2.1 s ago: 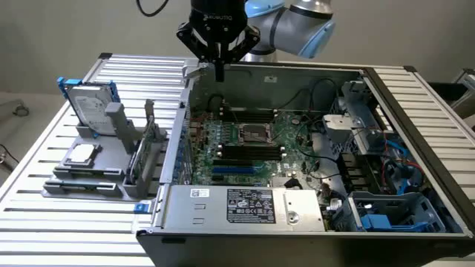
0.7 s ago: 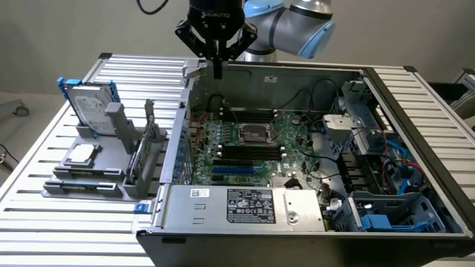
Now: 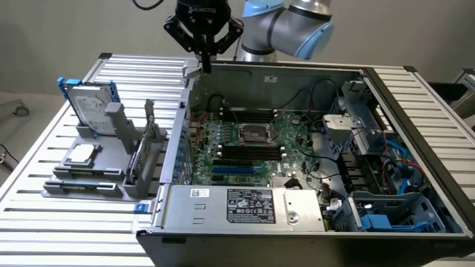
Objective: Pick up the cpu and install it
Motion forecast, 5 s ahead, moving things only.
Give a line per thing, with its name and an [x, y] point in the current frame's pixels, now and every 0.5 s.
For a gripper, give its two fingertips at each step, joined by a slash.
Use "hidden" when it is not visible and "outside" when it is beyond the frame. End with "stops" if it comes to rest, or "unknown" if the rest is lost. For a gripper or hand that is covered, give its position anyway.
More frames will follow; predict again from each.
gripper: [209, 73]/[209, 73] [197, 70]/[197, 70] [186, 68]/[186, 68] [175, 66]/[175, 66] [165, 66]/[165, 66] [155, 68]/[154, 68] [143, 68]/[143, 68] [132, 68]/[132, 68] [121, 69]/[121, 69] [111, 71]/[110, 71] [101, 74]/[100, 74]

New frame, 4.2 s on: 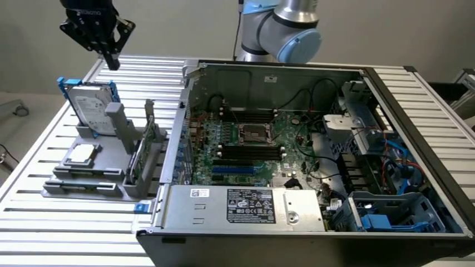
gripper: [117, 70]/[117, 70] [107, 72]/[106, 72] [97, 75]/[96, 75] [87, 78]/[87, 78] [77, 81]/[77, 81] [65, 84]/[65, 84] [58, 91]/[58, 91] [54, 99]/[53, 99] [55, 104]/[55, 104] stops

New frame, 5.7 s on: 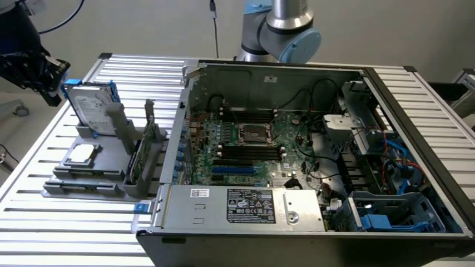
gripper: [57, 106]/[57, 106] [57, 106]/[57, 106] [61, 106]/[53, 106] [66, 106]/[47, 105] [72, 108]/[44, 106] [74, 111]/[44, 110] [74, 118]/[44, 116] [73, 127]/[42, 125] [77, 132]/[47, 131] [85, 136]/[55, 135] [87, 139]/[57, 138]

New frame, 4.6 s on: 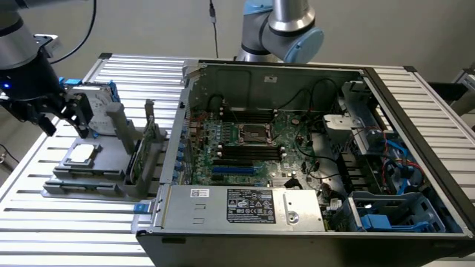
gripper: [85, 137]/[56, 136] [88, 139]/[58, 138] [90, 141]/[61, 140] [92, 141]/[64, 140] [90, 141]/[62, 140] [90, 144]/[62, 143] [91, 148]/[63, 147] [92, 151]/[65, 151] [95, 153]/[68, 152] stops

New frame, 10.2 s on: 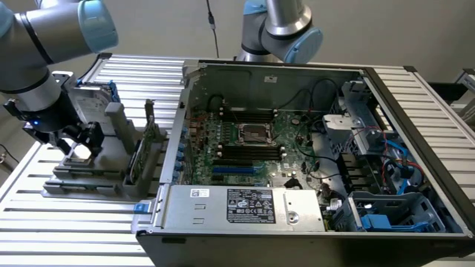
square silver CPU: [82, 153] [82, 153] [82, 153] [82, 153] [82, 152] [82, 152] [81, 152] [79, 148] [75, 142] [70, 135] [66, 128]
gripper: [97, 155]/[71, 154] [97, 155]/[70, 154] [97, 155]/[71, 154] [95, 156]/[73, 154] [94, 156]/[75, 155] [94, 155]/[75, 155] [94, 154]/[74, 153] [92, 151]/[72, 150] [88, 145]/[68, 144] [84, 138]/[63, 137] [80, 131]/[58, 130]

